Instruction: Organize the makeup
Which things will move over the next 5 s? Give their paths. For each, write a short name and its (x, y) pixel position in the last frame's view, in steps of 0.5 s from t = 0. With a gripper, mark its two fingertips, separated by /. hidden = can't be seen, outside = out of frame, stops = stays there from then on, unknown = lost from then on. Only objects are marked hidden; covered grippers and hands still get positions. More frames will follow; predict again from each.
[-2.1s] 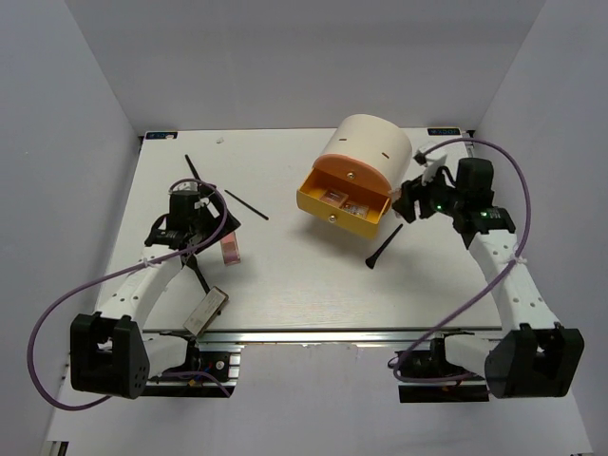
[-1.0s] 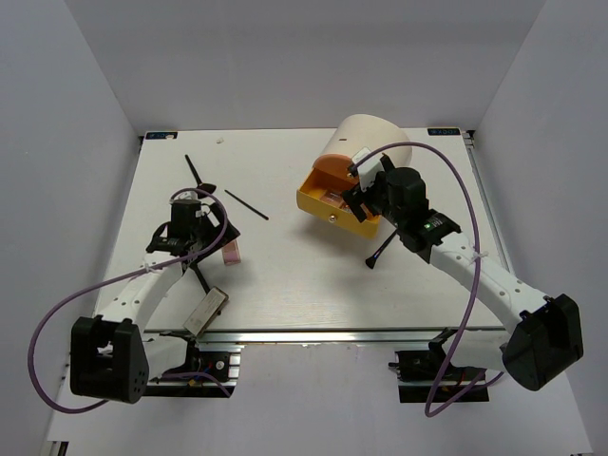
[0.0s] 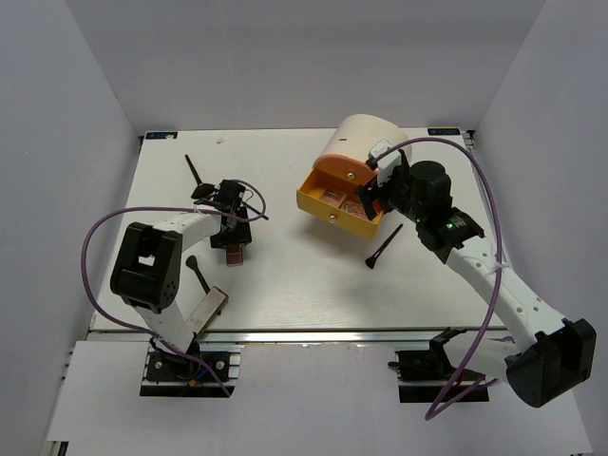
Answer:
pink blush compact: (234, 250) (243, 234) (306, 175) (331, 187) (331, 193) (331, 198) stops
robot's left gripper: (223, 246)/(243, 243) (236, 230)/(251, 226) (301, 175)/(308, 164) (321, 186)/(329, 168) (316, 168)/(316, 168) (182, 202)/(202, 176) (148, 209)/(176, 185) (147, 215)/(176, 192) stops
robot's right gripper: (356, 194)/(381, 172) (368, 184)/(387, 169) (385, 171)/(385, 171) (387, 177)/(391, 175) (373, 193)/(379, 186) (303, 297)/(292, 268) (229, 302)/(207, 278) (207, 327)/(187, 304) (208, 325)/(190, 302) (210, 321)/(196, 304) (210, 318)/(199, 303)

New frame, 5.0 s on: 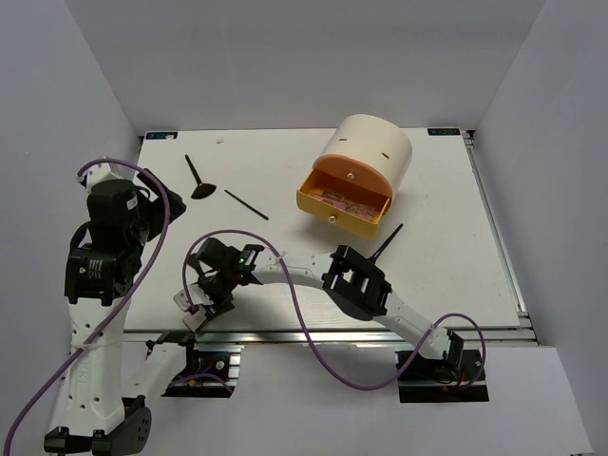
cream organizer with colored drawers: (357, 175) (357, 175) (357, 175) (359, 174) (359, 174) (360, 173) (365, 166) (367, 162) stops
small clear eyeshadow palette: (359, 209) (359, 209) (359, 209) hidden hidden (365, 207) (368, 198) hidden hidden hidden hidden
long beige makeup palette: (206, 308) (224, 275) (295, 202) (329, 194) (335, 198) (337, 198) (343, 186) (346, 180) hidden hidden hidden
robot's left gripper: (147, 219)/(176, 196) (149, 205)/(176, 181) (201, 218)/(218, 197) (274, 235)/(288, 217) (300, 236)/(313, 222) (322, 217)/(325, 213) (333, 202)/(334, 200) (339, 194)/(339, 193) (348, 185)/(349, 183) (339, 207)/(344, 196) (349, 207)/(355, 198)
robot's right gripper: (210, 318)/(199, 303) (221, 299)/(213, 280) (296, 195)/(303, 176) (325, 199)/(336, 181) (327, 192)/(340, 172) (370, 144)/(370, 144) (380, 154)/(380, 154) (383, 135)/(383, 135) (380, 139)/(380, 139) stops

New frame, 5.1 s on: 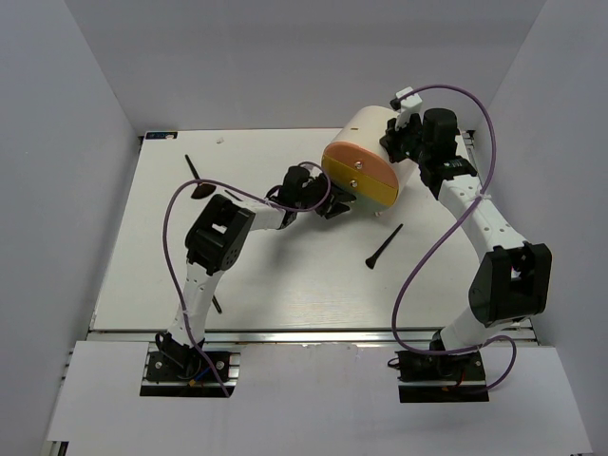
cream organizer with colored drawers: (369, 160) (369, 160) (368, 160) (367, 162) (367, 162) (367, 162) (366, 161) (361, 155) (357, 151) stops
robot's left gripper: (350, 208)/(355, 199) (352, 203)/(356, 198) (351, 205)/(354, 200) (337, 232)/(337, 232) (346, 208)/(354, 199) (344, 216)/(351, 207) (342, 211)/(347, 205) (343, 204)/(346, 198) (342, 192)/(343, 187) (330, 206)/(334, 196) (329, 192)/(332, 181)
robot's right gripper: (380, 141)/(380, 141) (380, 142)/(380, 142) (380, 143)/(380, 143) (383, 142)/(383, 142) (383, 143)/(383, 143) (384, 143)/(384, 143) (384, 144)/(384, 144) (384, 146)/(384, 146) (382, 173)/(383, 173) stops

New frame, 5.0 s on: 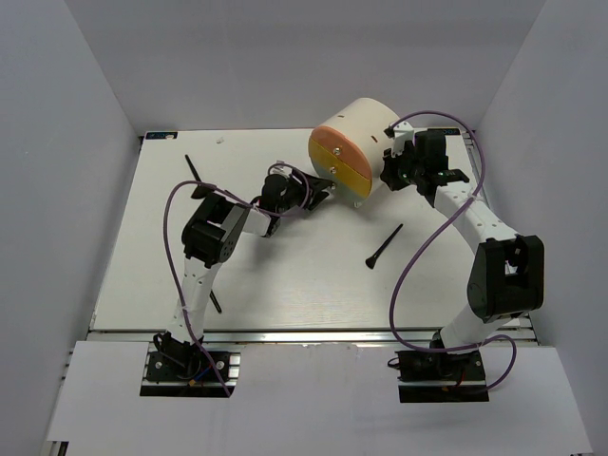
cream organizer with colored drawers: (356, 150) (356, 150) (354, 151) (346, 155) (343, 157) (342, 163) stops
robot's left gripper: (328, 193)/(332, 182) (331, 188)/(333, 183) (332, 189)/(333, 184) (328, 203)/(329, 199) (328, 206)/(329, 202) (322, 219)/(323, 214) (317, 227)/(325, 209) (270, 209)/(291, 196) (196, 243)/(219, 226) (187, 266)/(210, 248) (180, 288)/(202, 267)
robot's right gripper: (381, 177)/(382, 177) (381, 177)/(382, 177) (381, 177)/(382, 177) (380, 165)/(382, 164) (342, 164)/(355, 150) (344, 150)/(352, 142) (342, 168)/(363, 145) (365, 233)/(365, 217) (382, 274)/(373, 254) (382, 251)/(375, 241) (378, 255)/(378, 255)

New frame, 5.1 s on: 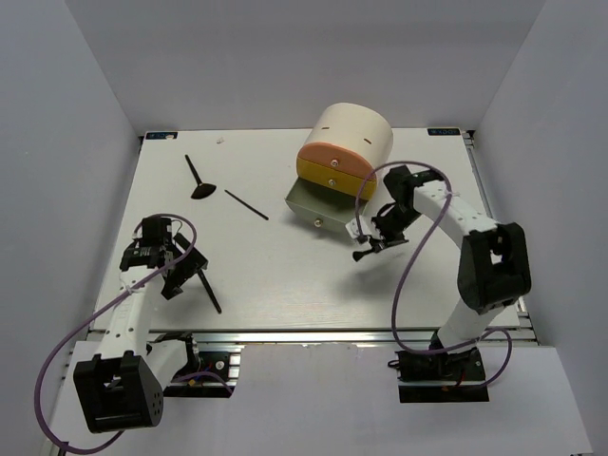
black angled makeup brush: (378, 249) (316, 179) (319, 194) (326, 195) (333, 195) stops
black round powder brush: (203, 282) (203, 282) (203, 282) (202, 283) (207, 276) (250, 230) (318, 204) (325, 200) stops
robot's left gripper: (181, 289)/(203, 268) (188, 294)/(209, 273) (190, 294)/(210, 273) (194, 299)/(211, 281) (206, 291)/(206, 290) (257, 225)/(258, 224) (326, 204)/(327, 202) (332, 192)/(334, 187) (242, 193)/(253, 173) (235, 214)/(252, 198) (239, 215)/(245, 210)
robot's right gripper: (372, 250)/(372, 250) (313, 176)/(314, 175) (313, 194)/(322, 179) (320, 188)/(326, 175) (326, 196)/(333, 182) (342, 187)/(355, 170) (358, 177)/(376, 162) (364, 178)/(382, 164) (363, 187)/(364, 186) (361, 198)/(363, 196) (362, 199)/(363, 197)

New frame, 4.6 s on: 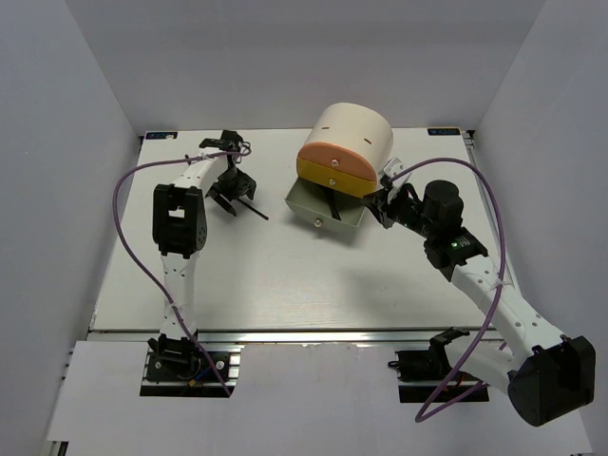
thin black makeup brush: (247, 204) (242, 213) (254, 211) (294, 182) (319, 195) (325, 200) stops
black fan makeup brush: (199, 180) (199, 180) (199, 180) (199, 180) (199, 180) (199, 180) (199, 180) (197, 180) (192, 181) (231, 186) (273, 191)
robot's left gripper: (234, 215)/(250, 201) (242, 217)/(243, 216) (255, 213)/(255, 213) (300, 180)/(300, 180) (317, 200)/(323, 184) (279, 175)/(289, 167) (192, 204)/(215, 200) (188, 180)/(208, 176) (183, 182)/(185, 181) (221, 193)/(223, 191) (298, 187)/(299, 186)
robot's right gripper: (361, 198)/(363, 196) (362, 199)/(363, 198) (363, 197)/(365, 195) (364, 196)/(366, 194) (367, 194)/(369, 192) (363, 199)/(374, 188) (360, 204)/(373, 191) (360, 209)/(373, 196) (361, 209)/(373, 195) (362, 208)/(375, 195) (365, 204)/(378, 192)

